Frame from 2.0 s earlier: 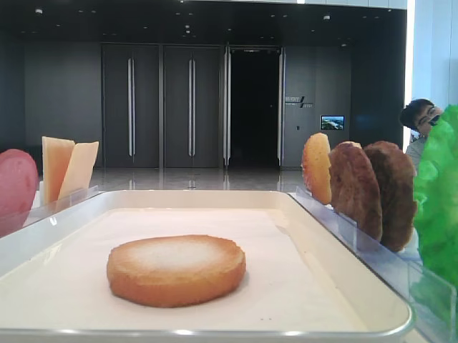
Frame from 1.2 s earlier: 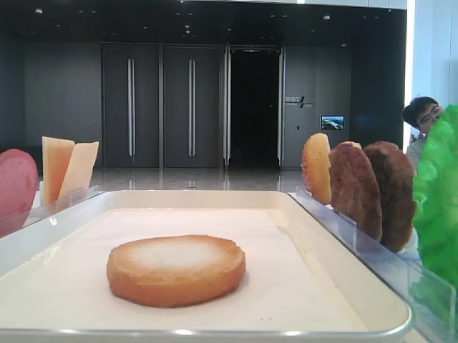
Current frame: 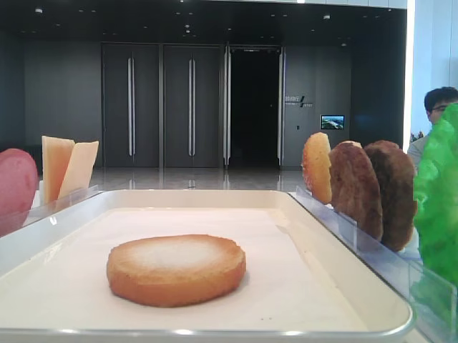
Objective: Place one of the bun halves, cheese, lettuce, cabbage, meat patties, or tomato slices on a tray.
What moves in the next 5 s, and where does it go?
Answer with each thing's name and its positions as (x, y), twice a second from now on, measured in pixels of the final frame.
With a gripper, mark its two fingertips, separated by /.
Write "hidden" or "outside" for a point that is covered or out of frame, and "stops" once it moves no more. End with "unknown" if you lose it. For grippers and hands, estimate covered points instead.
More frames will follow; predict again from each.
green lettuce leaf: (442, 204) (442, 204) (442, 204) (443, 205) (444, 199) (447, 149) hidden (1, 4) (70, 124) (101, 181) (133, 203)
robot's right gripper: outside outside outside outside outside outside outside outside (106, 62)/(112, 71) (134, 129)/(139, 136) (160, 144)/(165, 150)

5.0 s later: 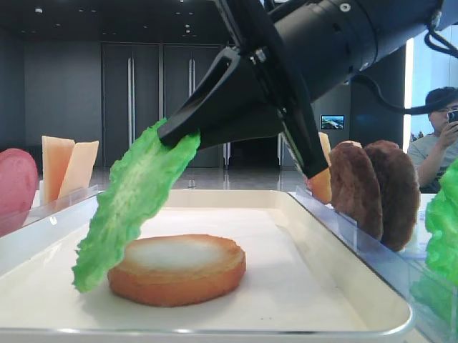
green lettuce leaf: (133, 203) (143, 213) (147, 217) (169, 213) (179, 222) (188, 231) (189, 235) (186, 244) stops
toasted bottom bun half: (176, 270) (176, 270) (176, 270) (187, 267) (189, 268) stops
brown meat patty: (356, 196) (356, 196) (356, 196) (359, 196) (364, 196) (368, 196) (368, 196) (374, 195) (363, 196) (354, 199) (354, 199)
robot's right gripper: (160, 144)/(165, 150) (170, 157)/(174, 163) (177, 164)/(181, 169) (198, 168)/(203, 173) (214, 185)/(219, 190) (211, 185)/(233, 203) (215, 206)/(244, 221) (229, 205)/(258, 217) (256, 184)/(285, 193) (267, 152)/(296, 162) (338, 122)/(369, 130)

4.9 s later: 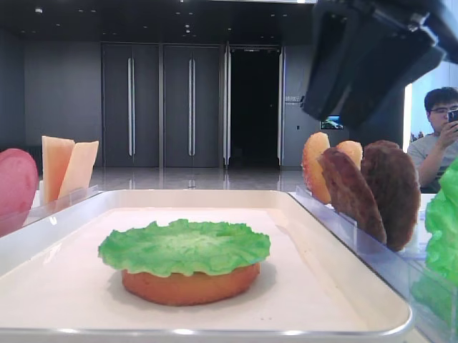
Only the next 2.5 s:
robot's right gripper: (309, 123)/(340, 133) outside outside stops

